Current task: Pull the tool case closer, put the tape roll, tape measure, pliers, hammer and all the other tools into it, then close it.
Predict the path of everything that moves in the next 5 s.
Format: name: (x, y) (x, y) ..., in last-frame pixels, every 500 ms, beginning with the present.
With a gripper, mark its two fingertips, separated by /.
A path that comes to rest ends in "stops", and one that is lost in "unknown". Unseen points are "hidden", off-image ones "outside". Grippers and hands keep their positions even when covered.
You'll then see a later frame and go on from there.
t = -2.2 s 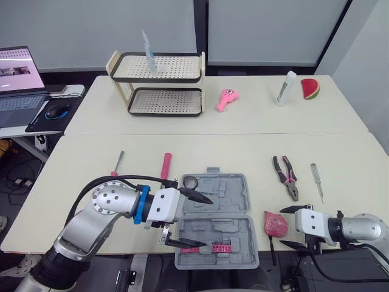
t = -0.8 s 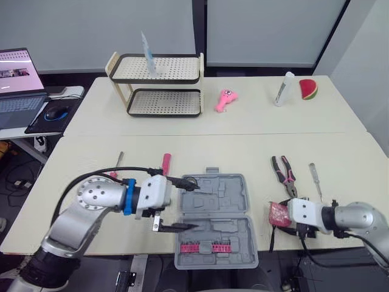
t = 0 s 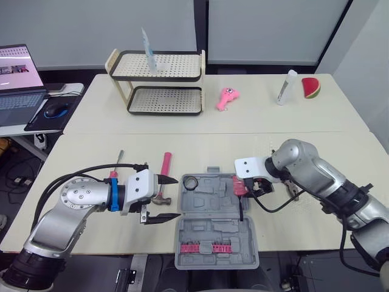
pink tape measure: (243, 186) (235, 184) stops
left gripper: (179, 182)/(181, 214) (183, 181)/(186, 214) (186, 181)/(189, 214) (189, 180)/(193, 214) (191, 179)/(195, 213) (193, 178)/(196, 212) (183, 177)/(188, 207) (131, 170)/(148, 188) (93, 183)/(118, 192) (84, 201)/(111, 206) (84, 203)/(111, 209)
right gripper: (239, 177)/(240, 196) (232, 177)/(233, 194) (232, 176)/(233, 193) (231, 174)/(234, 193) (232, 175)/(235, 190) (235, 176)/(235, 186) (242, 174)/(242, 183) (269, 157)/(264, 165) (312, 165)/(297, 173) (341, 193)/(314, 200) (341, 196)/(314, 203)

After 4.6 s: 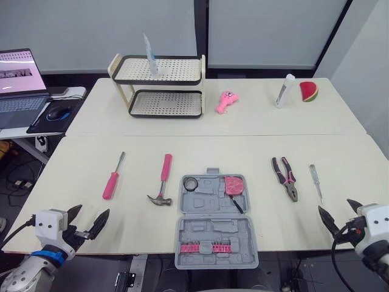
pink and black pliers: (286, 178) (286, 178) (286, 178) (286, 178) (286, 178) (286, 176) (280, 162) (254, 174) (224, 193) (211, 200) (208, 201)
left gripper: (83, 204)/(109, 209) (84, 203)/(111, 209) (136, 186)/(153, 209) (181, 178)/(188, 212) (186, 176)/(193, 210) (187, 173)/(195, 207) (168, 176)/(177, 206) (161, 181)/(166, 213) (159, 186)/(158, 222) (161, 188)/(160, 225) (165, 189)/(163, 227)
right gripper: (347, 199)/(318, 206) (340, 195)/(312, 203) (324, 194)/(299, 201) (300, 188)/(281, 187) (298, 189)/(284, 190) (295, 188)/(287, 189) (291, 172)/(285, 177) (269, 178)/(264, 184) (242, 191)/(240, 197) (229, 196)/(227, 202) (225, 196)/(223, 203)

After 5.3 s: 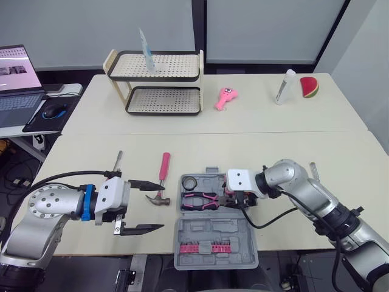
pink tape measure: (234, 185) hidden hidden (234, 185) (234, 185) (235, 185) (236, 184) (237, 178) (238, 172) (238, 167) (238, 165)
pink and black pliers: (210, 201) (210, 201) (210, 201) (210, 201) (210, 201) (211, 201) (212, 199) (213, 192) (214, 185) (214, 180) (214, 178)
grey tool case: (216, 220) (216, 220) (216, 220) (216, 220) (216, 220) (216, 220) (217, 218) (217, 210) (218, 203) (218, 196) (219, 194)
black tape roll: (190, 183) (190, 183) (190, 183) (190, 183) (190, 183) (191, 182) (192, 181) (194, 174) (196, 168) (197, 163) (197, 162)
left gripper: (166, 189)/(165, 225) (165, 187)/(165, 223) (162, 189)/(164, 224) (157, 193)/(160, 221) (165, 211)/(166, 217) (176, 213)/(176, 215) (186, 210)/(186, 211) (188, 202)/(188, 203) (190, 193)/(190, 195) (191, 188)/(191, 189) (191, 186)/(191, 187)
right gripper: (226, 195)/(224, 206) (215, 194)/(214, 200) (209, 190)/(209, 193) (217, 184)/(217, 187) (252, 209)/(252, 211) (253, 213)/(253, 215) (246, 211)/(246, 212) (246, 204)/(246, 205) (246, 196)/(246, 198) (246, 191)/(246, 193) (246, 189)/(246, 190)

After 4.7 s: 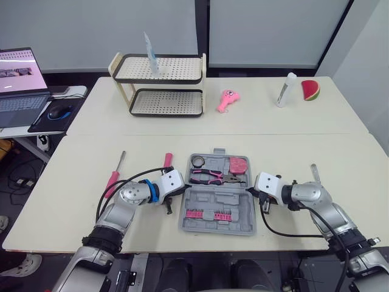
left gripper: (191, 186)/(191, 187) (191, 186)/(191, 188) (191, 187)/(191, 188) (160, 188)/(161, 189) (109, 189)/(111, 190) (65, 196)/(73, 195) (62, 216)/(90, 214) (118, 195)/(138, 211) (183, 173)/(191, 206) (204, 174)/(207, 209) (208, 170)/(213, 204)
right gripper: (246, 189)/(246, 190) (246, 189)/(246, 190) (246, 189)/(246, 190) (272, 187)/(271, 188) (315, 185)/(313, 186) (352, 187)/(345, 189) (362, 201)/(338, 205) (356, 192)/(329, 197) (333, 177)/(310, 183) (323, 174)/(306, 178) (320, 179)/(309, 180)

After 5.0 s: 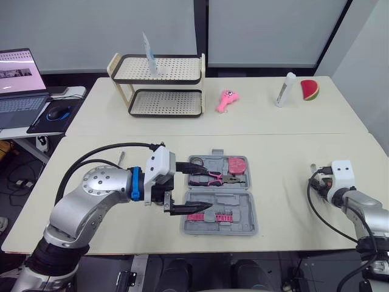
clear tester screwdriver: (317, 181) (318, 182) (284, 185) (249, 189) (220, 193) (213, 197) stops
left gripper: (208, 170)/(213, 204) (207, 168)/(213, 202) (189, 175)/(195, 208) (171, 181)/(177, 214) (157, 187)/(163, 219) (159, 189)/(164, 220) (159, 187)/(164, 220) (160, 188)/(164, 220) (160, 188)/(166, 220) (156, 186)/(163, 217) (100, 180)/(122, 193)
right gripper: (320, 179)/(309, 180) (320, 181)/(315, 183) (285, 185)/(281, 187) (249, 188)/(247, 191) (220, 191)/(218, 195) (214, 195)/(212, 199) (211, 194)/(209, 199) (208, 190)/(206, 198) (208, 191)/(208, 194) (205, 188)/(205, 190) (257, 174)/(257, 176)

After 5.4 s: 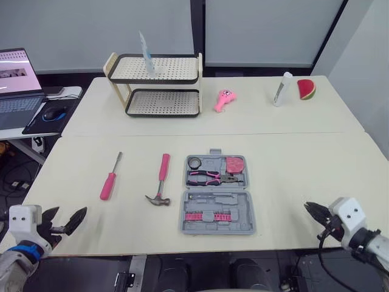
pink-handled hammer: (163, 181) (163, 181) (164, 181) (165, 181) (165, 181) (164, 183) (161, 190) (157, 201) (155, 203) (155, 203) (151, 204)
left gripper: (60, 207)/(87, 207) (58, 223)/(85, 221) (83, 199)/(110, 200) (129, 182)/(152, 180) (152, 182)/(169, 179) (158, 186)/(166, 184) (158, 194)/(163, 193) (153, 205)/(160, 203) (135, 202)/(156, 205) (145, 171)/(149, 200) (137, 206)/(164, 199)
right gripper: (306, 202)/(304, 204) (312, 203)/(296, 216) (297, 184)/(282, 205) (270, 178)/(261, 206) (254, 173)/(248, 204) (252, 174)/(247, 204) (253, 177)/(248, 207) (253, 178)/(250, 210) (253, 178)/(250, 211) (244, 182)/(239, 215) (235, 189)/(229, 222)

